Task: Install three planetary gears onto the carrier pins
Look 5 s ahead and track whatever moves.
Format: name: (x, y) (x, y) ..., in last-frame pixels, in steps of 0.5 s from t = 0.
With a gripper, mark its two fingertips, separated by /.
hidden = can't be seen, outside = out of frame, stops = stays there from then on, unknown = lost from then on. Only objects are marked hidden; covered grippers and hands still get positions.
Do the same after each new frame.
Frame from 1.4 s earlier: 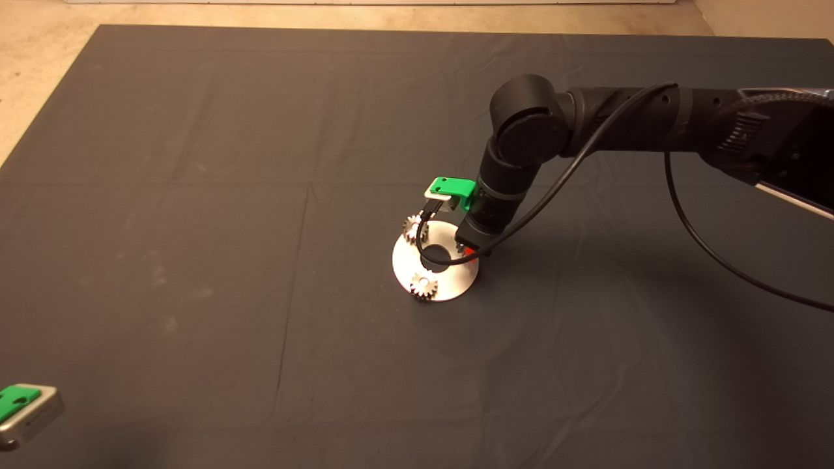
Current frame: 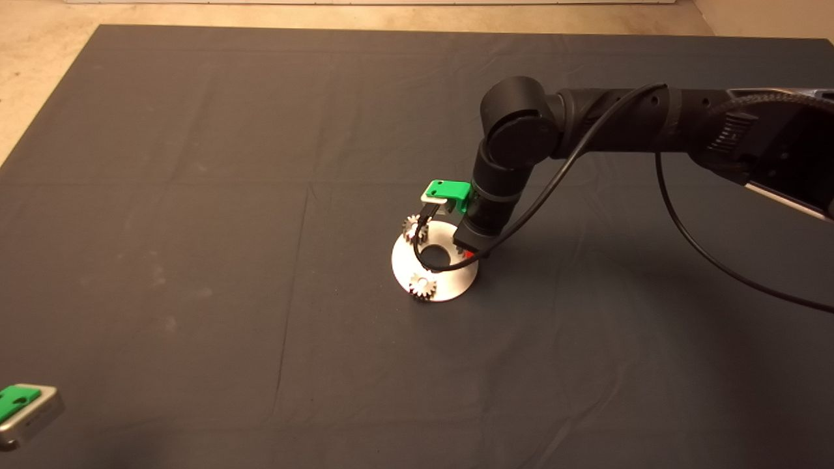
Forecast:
robot's right gripper: (470, 257)/(479, 242) (470, 257)/(478, 242) (470, 254)/(479, 239) (470, 255)/(478, 240) (472, 257)/(480, 241) (474, 260)/(482, 244) (472, 261)/(480, 245) (471, 262)/(479, 246) (470, 263)/(479, 244) (469, 262)/(481, 238) (556, 258)/(576, 233)

